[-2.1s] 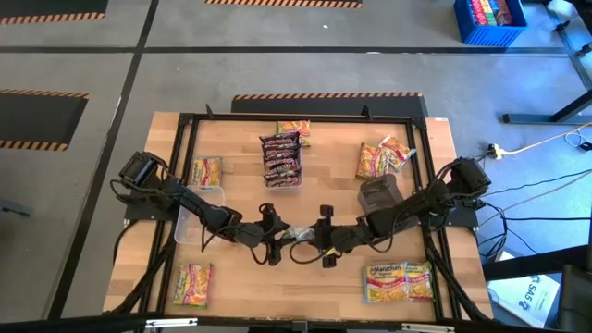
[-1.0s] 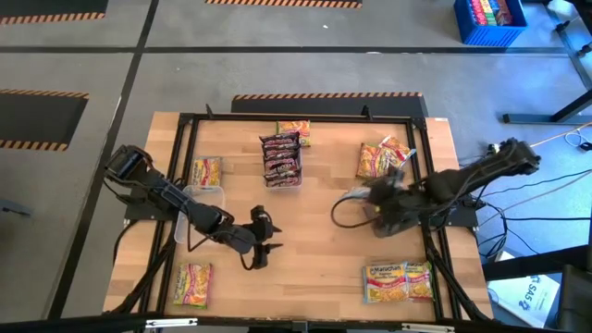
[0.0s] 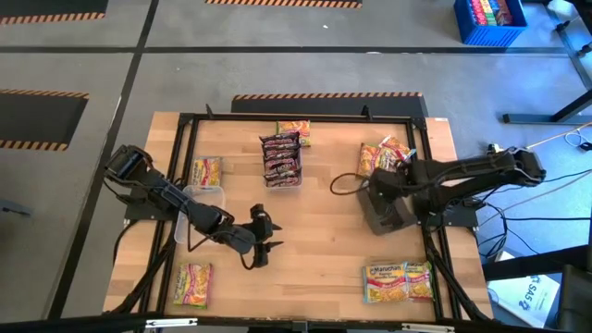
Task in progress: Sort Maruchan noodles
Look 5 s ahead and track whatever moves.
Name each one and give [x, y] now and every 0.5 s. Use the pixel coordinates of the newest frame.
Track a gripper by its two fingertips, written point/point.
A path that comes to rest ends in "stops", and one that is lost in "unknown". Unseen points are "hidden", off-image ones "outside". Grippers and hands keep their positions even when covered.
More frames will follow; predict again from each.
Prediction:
blue-edged yellow Maruchan packet: [375, 189] [371, 192] [367, 195] [367, 196] [373, 196] [377, 197] [376, 201] [374, 205] [370, 204] stops
dark plastic container: [385, 203] [379, 210] [375, 212] [375, 213] [382, 210] [386, 209] [384, 211] [382, 214] stops
robot's left gripper: [282, 230]/[283, 242] [282, 230]/[283, 242] [282, 229]/[283, 242] [282, 229]/[283, 242] [282, 229]/[283, 241] [282, 229]/[283, 241] [282, 229]/[284, 241] [284, 229]/[286, 241] [311, 221]/[313, 233] [338, 214]/[341, 225] [344, 192]/[349, 202]
robot's right gripper: [381, 193]/[384, 188] [376, 195]/[379, 190] [372, 196]/[374, 191] [375, 200]/[378, 196] [392, 198]/[396, 194] [381, 200]/[383, 195] [383, 205]/[386, 200] [377, 213]/[380, 209] [368, 210]/[371, 206] stops

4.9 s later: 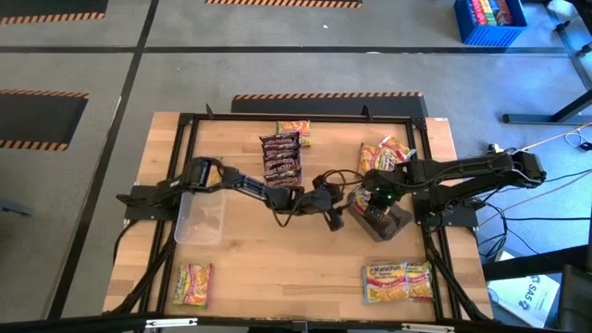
dark plastic container: [379, 213] [373, 216] [367, 219] [364, 222] [372, 221] [375, 221] [376, 221] [379, 219] stops
robot's left gripper: [344, 195]/[348, 205] [346, 185]/[351, 195] [349, 180]/[353, 190] [350, 189]/[354, 200] [349, 205]/[352, 216] [355, 212]/[357, 223] [341, 212]/[342, 224] [356, 219]/[357, 230] [353, 223]/[354, 235] stops
robot's right gripper: [368, 210]/[371, 206] [369, 213]/[371, 208] [365, 209]/[367, 204] [372, 206]/[374, 200] [377, 206]/[379, 201] [377, 206]/[379, 201] [377, 206]/[379, 201] [377, 205]/[379, 200] [377, 206]/[382, 195] [379, 195]/[384, 185] [378, 191]/[382, 181]

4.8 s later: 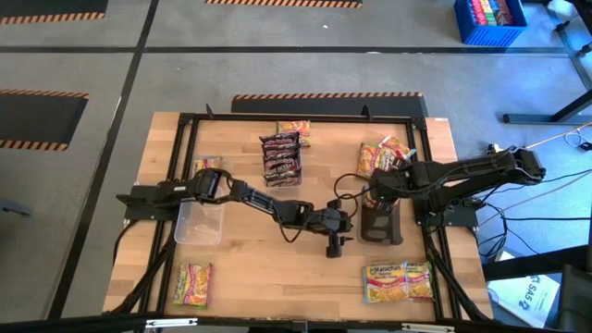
blue-edged yellow Maruchan packet: [386, 282] [386, 282] [386, 282] [386, 282] [386, 282] [385, 282] [381, 284] [373, 284] [357, 280] [346, 276] [342, 272]
robot's left gripper: [352, 228]/[352, 239] [351, 228]/[352, 240] [351, 228]/[352, 239] [337, 229]/[337, 241] [317, 236]/[316, 248] [298, 234]/[298, 246] [297, 238]/[297, 250] [297, 238]/[298, 250] [297, 238]/[298, 250] [298, 238]/[299, 250] [317, 256]/[317, 270]
robot's right gripper: [379, 191]/[384, 181] [378, 187]/[383, 177] [374, 190]/[378, 180] [373, 212]/[377, 203] [384, 245]/[387, 235] [396, 275]/[401, 266] [398, 298]/[407, 282] [379, 297]/[383, 282] [363, 296]/[366, 281] [339, 277]/[342, 261] [341, 280]/[342, 264]

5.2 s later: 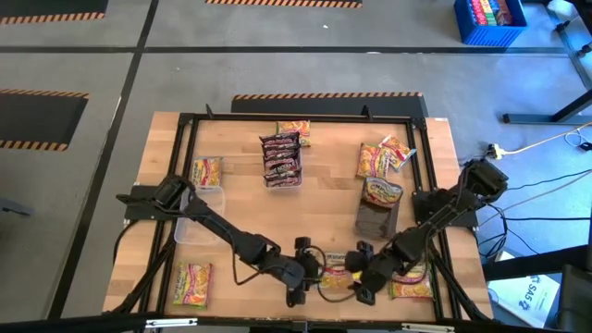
blue-edged yellow Maruchan packet: [340, 271] [327, 266] [313, 262] [322, 260] [312, 269] [310, 268] [309, 267] [308, 267] [308, 269] [306, 266] [307, 259]
robot's left gripper: [322, 267]/[321, 281] [308, 249]/[308, 262] [293, 240]/[294, 253] [306, 258]/[305, 270] [292, 244]/[291, 256] [291, 248]/[290, 260] [293, 258]/[292, 270] stops
robot's right gripper: [348, 289]/[348, 273] [349, 296]/[350, 280] [329, 287]/[331, 271] [324, 263]/[328, 248] [322, 256]/[327, 242] [323, 270]/[328, 252] [321, 279]/[327, 264] [315, 280]/[321, 265] [309, 280]/[314, 264] [302, 276]/[308, 261] [305, 274]/[310, 261]

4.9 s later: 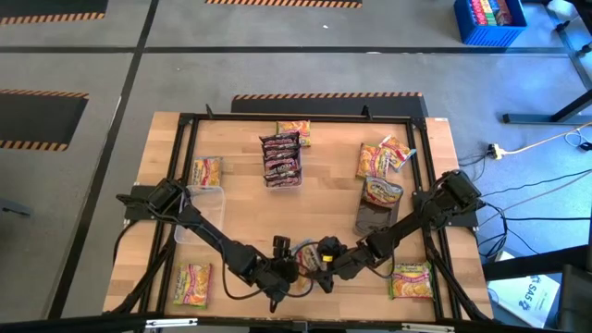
blue-edged yellow Maruchan packet: [307, 259] [306, 258] [333, 235] [360, 212] [377, 198] [380, 200] [382, 201] [379, 200] [375, 198] stops
robot's left gripper: [296, 259]/[295, 271] [291, 257]/[290, 270] [276, 256]/[274, 268] [278, 251]/[277, 263] [280, 249]/[279, 262] [280, 249]/[280, 261] [281, 250]/[280, 262] stops
robot's right gripper: [305, 274]/[310, 260] [306, 270]/[309, 262] [318, 259]/[320, 251] [361, 228]/[363, 219] [384, 211]/[386, 203] [387, 214]/[389, 207] [387, 219]/[389, 212] [380, 214]/[381, 206] [379, 210]/[380, 203] [376, 205]/[379, 193] [376, 205]/[381, 193]

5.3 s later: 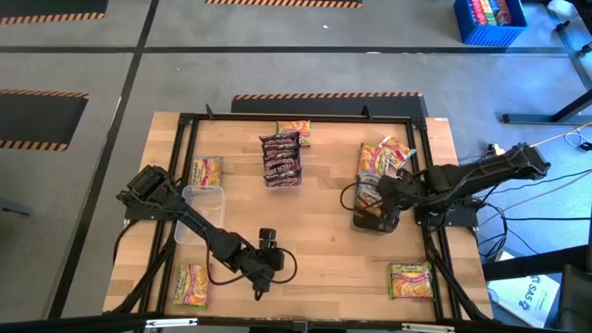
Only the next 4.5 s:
yellow and pink noodle packet: [206, 173] [206, 173] [206, 173] [206, 173] [206, 173] [206, 172] [205, 170] [204, 169] [214, 173] [228, 183]
robot's left gripper: [282, 253]/[281, 266] [286, 246]/[286, 259] [277, 233]/[279, 249] [225, 169]/[236, 180] [213, 160]/[225, 167] [213, 167]/[225, 173] [214, 165]/[220, 170] [216, 165]/[218, 167] [223, 164]/[223, 164] [245, 175]/[245, 176]
robot's right gripper: [378, 206]/[384, 195] [341, 199]/[346, 188] [319, 249]/[317, 233] [318, 253]/[316, 238] [319, 251]/[318, 236] [319, 249]/[318, 233] stops

